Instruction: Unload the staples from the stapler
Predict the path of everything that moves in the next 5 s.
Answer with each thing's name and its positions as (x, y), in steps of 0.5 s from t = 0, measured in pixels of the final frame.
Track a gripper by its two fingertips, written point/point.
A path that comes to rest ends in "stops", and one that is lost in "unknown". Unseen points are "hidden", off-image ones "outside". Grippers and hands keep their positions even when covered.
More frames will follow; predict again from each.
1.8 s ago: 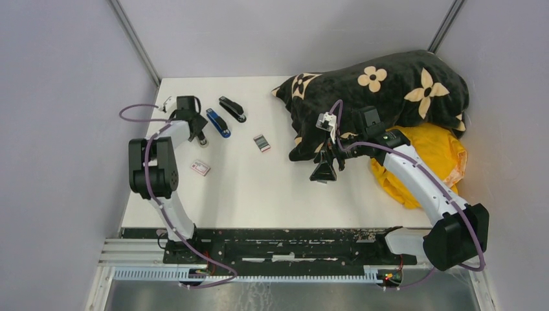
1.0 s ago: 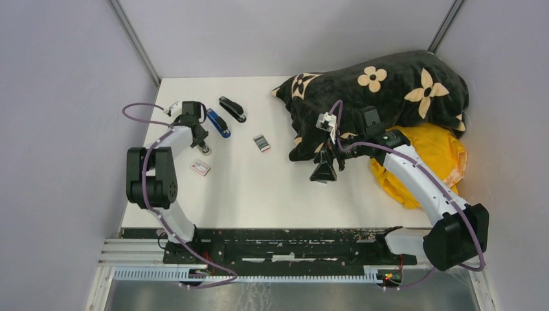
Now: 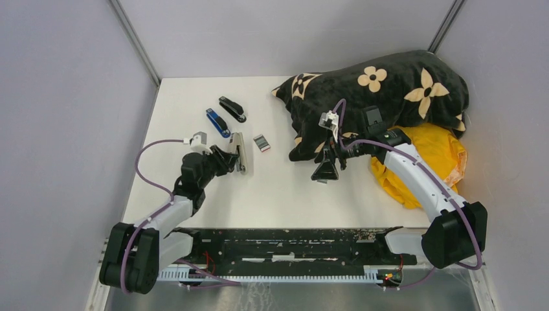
beige stapler: (238, 153) (255, 160) (270, 166) (278, 168) (296, 168) (311, 167) (320, 151) (322, 148) (323, 151) (326, 153) (329, 154)
robot's left gripper: (233, 156)/(238, 155) (251, 164)/(255, 164) (265, 170)/(268, 172) (274, 172)/(277, 174) (288, 171)/(291, 173) (304, 169)/(307, 172) (313, 151)/(315, 155) (314, 149)/(316, 153) (316, 152)/(318, 156) (319, 155)/(321, 159) (324, 155)/(326, 159)
robot's right gripper: (311, 176)/(314, 161) (322, 173)/(323, 157) (334, 179)/(335, 161) (333, 178)/(334, 161) (334, 177)/(335, 160) (327, 182)/(328, 163) (326, 183)/(323, 165) stops

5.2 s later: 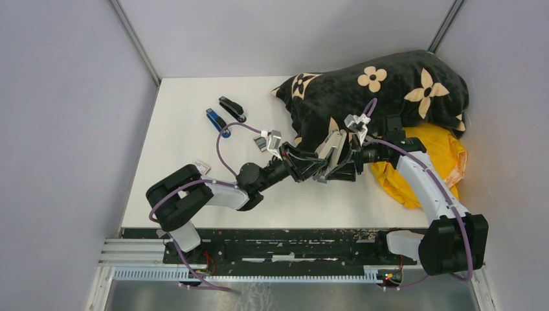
beige stapler: (330, 155) (332, 153) (327, 158) (323, 163) (322, 167) (320, 170) (316, 170) (313, 170) (311, 171) stops
robot's left gripper: (326, 156)/(327, 160) (324, 153)/(328, 162) (302, 151)/(314, 167) (296, 169)/(306, 189) (311, 178)/(317, 195) (317, 186)/(319, 191) (308, 184)/(310, 189) (304, 182)/(306, 187) (301, 182)/(303, 187) (298, 184)/(300, 188) (296, 183)/(299, 188)
robot's right gripper: (325, 176)/(322, 164) (324, 172)/(323, 166) (323, 170)/(324, 163) (321, 183)/(321, 176) (321, 187)/(321, 179) (322, 188)/(321, 180) (323, 186)/(323, 178) (328, 182)/(330, 174) (330, 180)/(332, 172) (331, 180)/(333, 172) (334, 178)/(335, 169)

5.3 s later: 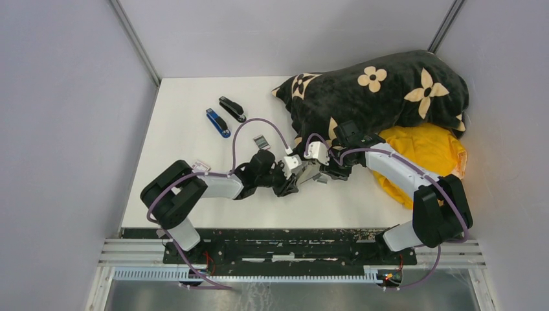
beige stapler: (308, 171) (309, 170) (311, 171) (310, 169) (279, 154) (229, 135) (212, 131) (206, 131) stops
robot's left gripper: (295, 183)/(297, 188) (296, 183)/(299, 188) (307, 187)/(308, 191) (313, 186)/(315, 189) (289, 175)/(293, 177) (233, 152)/(238, 150) (212, 148)/(216, 143) (210, 145)/(213, 140) (214, 139)/(218, 133) (211, 143)/(217, 131) (228, 145)/(236, 137)
robot's right gripper: (334, 177)/(335, 168) (334, 177)/(335, 168) (325, 182)/(325, 174) (325, 196)/(322, 180) (328, 192)/(328, 171) (330, 185)/(334, 165) stops

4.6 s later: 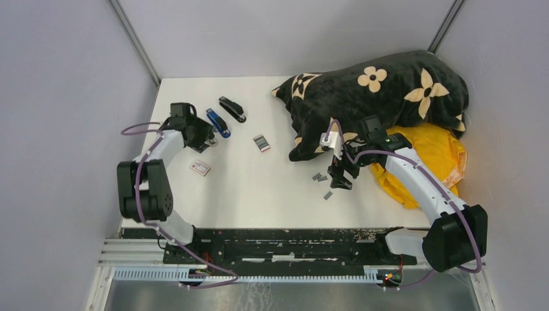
small tray of staples: (262, 143) (262, 143) (262, 143) (262, 143) (262, 143) (262, 143) (264, 145) (271, 150) stops
robot's left gripper: (209, 144)/(216, 132) (234, 147)/(243, 142) (243, 146)/(254, 143) (238, 140)/(247, 137) (250, 131)/(250, 131) (251, 131)/(252, 131) (257, 138)/(257, 138) (258, 152)/(259, 152) (236, 156)/(243, 155) (222, 164)/(238, 159) (218, 168)/(232, 164)
robot's right gripper: (331, 185)/(335, 165) (331, 187)/(334, 166) (331, 189)/(333, 165) (331, 192)/(333, 169) (331, 195)/(333, 174) (332, 196)/(334, 174) (332, 196)/(334, 174) (332, 196)/(333, 174) (331, 197)/(332, 174) (333, 193)/(335, 170) (337, 188)/(341, 166)

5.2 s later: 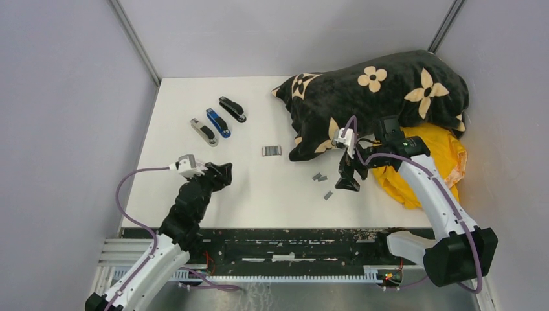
white and red staple box: (201, 168) hidden (201, 168) (201, 168) (201, 168) (204, 169) (215, 172) (227, 176) (232, 182) stops
robot's left gripper: (215, 168)/(229, 163) (193, 164)/(205, 154) (187, 164)/(195, 150) (187, 160)/(194, 151) (189, 164)/(195, 155) (192, 168)/(198, 158) (205, 164)/(209, 158) (228, 169)/(234, 163) (225, 158)/(240, 153) (215, 179)/(225, 174) (219, 182)/(227, 178)

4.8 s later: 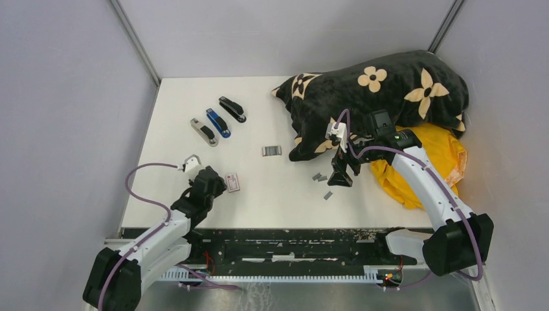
robot's left gripper: (214, 183)/(221, 179) (240, 156)/(252, 153) (254, 144)/(269, 141) (256, 150)/(273, 148) (258, 151)/(273, 150) (258, 151)/(272, 150) (259, 151)/(271, 150) (265, 147)/(272, 146) (272, 146)/(274, 146) stops

